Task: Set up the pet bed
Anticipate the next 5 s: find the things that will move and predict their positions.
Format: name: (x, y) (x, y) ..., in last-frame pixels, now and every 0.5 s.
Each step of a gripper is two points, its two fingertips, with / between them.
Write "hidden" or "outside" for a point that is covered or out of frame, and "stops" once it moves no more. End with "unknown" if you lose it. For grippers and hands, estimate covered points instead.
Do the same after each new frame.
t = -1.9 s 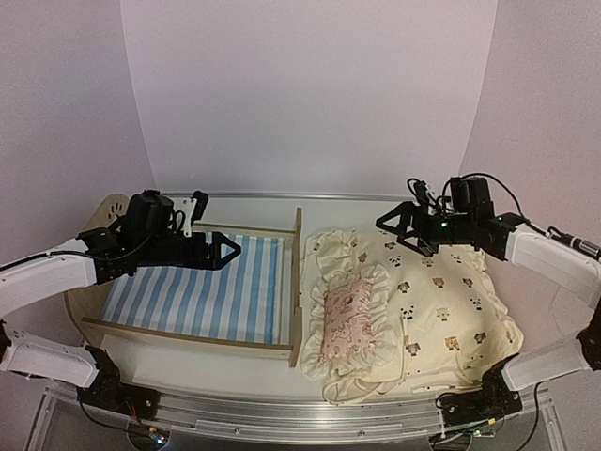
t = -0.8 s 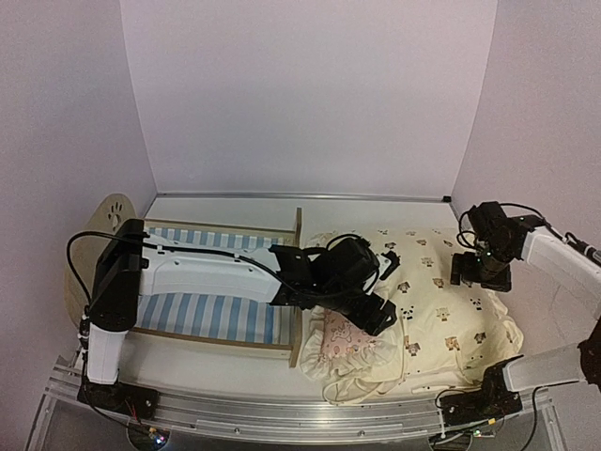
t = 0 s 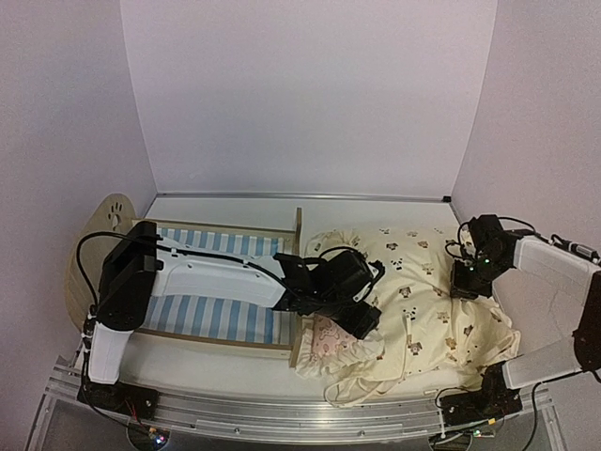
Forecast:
cream bear-print ruffled cushion: (413, 308) (429, 285) (449, 240) (423, 209) (381, 188) (304, 208) (242, 268) (239, 287) stops
small pink ruffled pillow: (340, 321) (343, 321) (358, 320) stops
robot's left gripper: (349, 306)/(375, 324) (307, 267)/(338, 283) (272, 254)/(306, 270) (265, 229)/(302, 249) (244, 185)/(281, 204) (193, 175)/(232, 185) (176, 180)/(216, 188) (190, 205)/(233, 216) (152, 205)/(187, 198) (156, 243)/(186, 230) (171, 264)/(195, 249)
robot's right gripper: (452, 293)/(454, 294) (463, 242)/(463, 243) (469, 184)/(470, 185) (441, 133)/(441, 133) (423, 89)/(423, 89) (320, 97)/(320, 97) (254, 162)/(254, 162) (321, 213)/(354, 219) (318, 277)/(352, 291) (299, 267)/(328, 284) (314, 281)/(345, 296)

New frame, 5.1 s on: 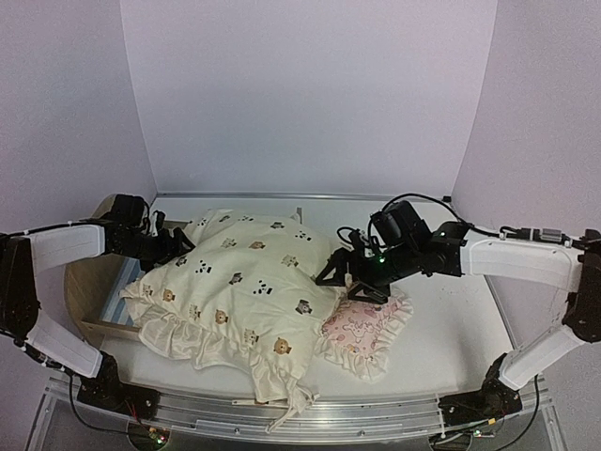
cream bear-print ruffled cushion: (239, 291) (238, 292) (224, 268) (195, 247) (176, 247) (178, 265) (188, 283) (188, 286) (188, 287) (188, 287) (212, 288)
small pink ruffled pillow: (358, 320) (358, 320) (358, 320) (358, 320) (358, 320) (358, 320) (358, 320) (358, 320) (358, 320) (358, 320) (372, 317)
wooden pet bed frame with blue striped base: (186, 284) (186, 284) (186, 284) (186, 284) (186, 284) (186, 284) (186, 284) (186, 284) (186, 284) (187, 284) (209, 284)
robot's left gripper: (172, 264)/(195, 249) (184, 260)/(192, 254) (176, 218)/(176, 218) (136, 192)/(136, 192) (118, 183)/(118, 183) (120, 204)/(120, 204) (126, 239)/(126, 239) (101, 243)/(131, 226) (76, 202)/(112, 186) (76, 223)/(112, 212) (88, 228)/(120, 220)
robot's right gripper: (317, 282)/(348, 297) (311, 291)/(328, 301) (300, 264)/(301, 264) (266, 231)/(266, 231) (262, 254)/(262, 254) (260, 254)/(261, 254) (275, 271)/(275, 271) (272, 258)/(298, 259) (290, 264)/(316, 264) (291, 283)/(302, 282) (310, 270)/(315, 270)

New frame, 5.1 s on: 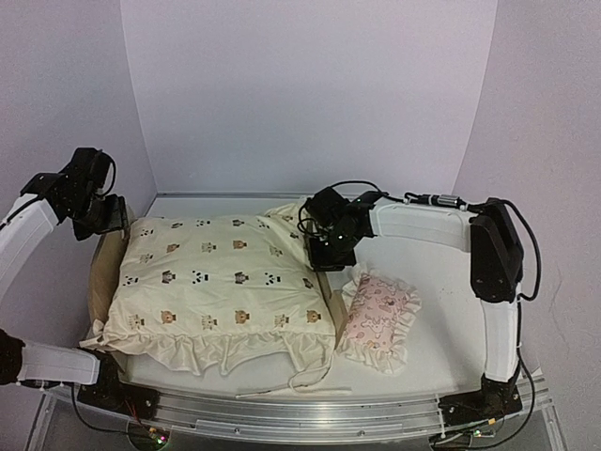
cream bear-print ruffled cushion: (218, 288) (268, 278) (298, 262) (308, 253) (311, 251) (311, 251) (311, 251) (311, 251) (311, 251) (312, 251) (316, 249)
small pink ruffled pillow: (376, 316) (408, 306) (428, 302) (434, 302) stops
wooden pet bed frame with blue striped base: (214, 285) (263, 274) (294, 258) (304, 249) stops
robot's left gripper: (95, 228)/(124, 221) (161, 219)/(171, 217) (208, 192)/(214, 191) (234, 171)/(239, 171) (221, 171)/(247, 169) (176, 183)/(212, 178) (141, 227)/(177, 218) (134, 250)/(168, 243) (137, 247)/(170, 240) stops
robot's right gripper: (318, 269)/(323, 269) (365, 265)/(370, 265) (394, 260)/(399, 260) (403, 256)/(407, 257) (399, 241)/(429, 249) (362, 196)/(396, 198) (242, 246)/(270, 228) (209, 254)/(234, 232) (207, 265)/(225, 247) (220, 260)/(221, 259) (226, 250)/(227, 249)

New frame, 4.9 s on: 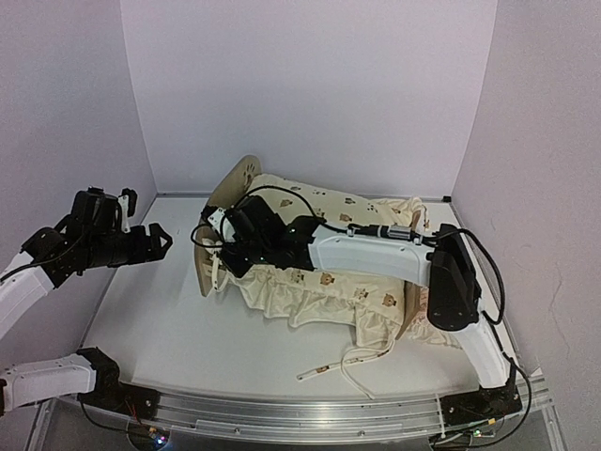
cream bear-print ruffled cushion: (315, 250) (322, 243) (325, 239) (325, 239) (325, 239) (324, 238) (322, 237) (317, 243) (326, 241) stops
robot's left gripper: (139, 248)/(171, 241) (157, 244)/(182, 239) (183, 232)/(203, 228) (214, 239)/(231, 238) (222, 244)/(233, 244) (230, 238)/(230, 238) (202, 215)/(202, 215) (203, 240)/(204, 240) (210, 263)/(218, 262) (213, 253)/(221, 254) (224, 254)/(235, 256)
robot's right gripper: (226, 252)/(227, 250) (240, 222)/(241, 221) (248, 201)/(250, 200) (249, 204)/(250, 203) (249, 204)/(250, 203) (249, 204)/(250, 203) (242, 196)/(243, 195) (239, 205)/(240, 204) (256, 202)/(257, 201) stops

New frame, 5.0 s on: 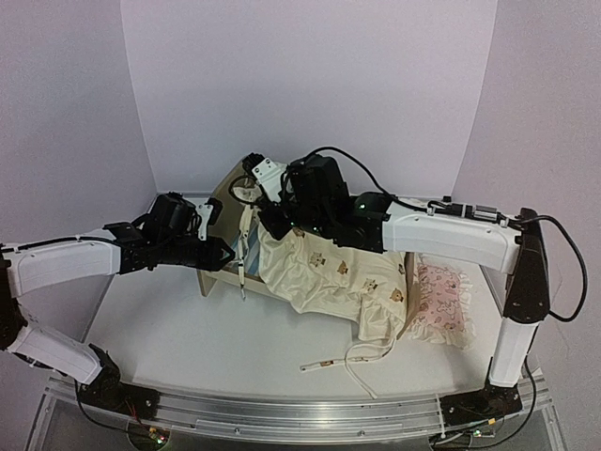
cream bear-print ruffled cushion: (329, 241) (329, 241) (329, 241) (329, 241) (329, 241) (328, 242) (323, 247) (316, 252) (316, 252) (314, 254) (312, 256)
robot's left gripper: (223, 254)/(233, 255) (234, 258)/(247, 262) (238, 252)/(251, 257) (246, 242)/(259, 246) (245, 240)/(255, 244) (238, 241)/(238, 241) (221, 246)/(221, 246) (205, 252)/(218, 251) (186, 243)/(215, 239) (186, 245)/(215, 244) (181, 240)/(208, 241)
robot's right gripper: (260, 201)/(261, 200) (260, 201)/(261, 200) (259, 201)/(261, 200) (259, 201)/(261, 200) (260, 203)/(261, 201) (259, 204)/(260, 203) (250, 208)/(251, 207) (247, 212)/(248, 211) (250, 213)/(251, 212) (250, 213)/(251, 212) (240, 227)/(241, 226)

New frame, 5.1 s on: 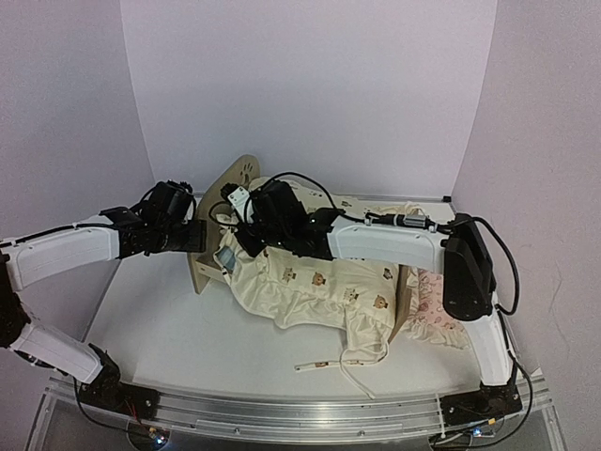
cream bear-print ruffled cushion: (311, 256) (317, 250) (313, 249) (312, 249) (311, 248) (311, 247) (312, 244) stops
wooden pet bed frame with blue striped base: (300, 248) (306, 245) (305, 244) (305, 243) (305, 243) (305, 242) (306, 240) stops
robot's left gripper: (179, 235)/(205, 236) (208, 230)/(210, 231) (207, 229)/(210, 230) (206, 226)/(210, 227) (205, 225)/(208, 226) (203, 223)/(207, 223) (204, 217)/(208, 218) stops
robot's right gripper: (242, 226)/(243, 225) (253, 227)/(258, 224) (256, 227)/(280, 212) (241, 302)/(254, 294) (228, 301)/(237, 297) (211, 287)/(224, 283) (217, 287)/(232, 282) (216, 276)/(231, 270) (214, 276)/(227, 270) (216, 274)/(237, 266) (219, 268)/(227, 265)

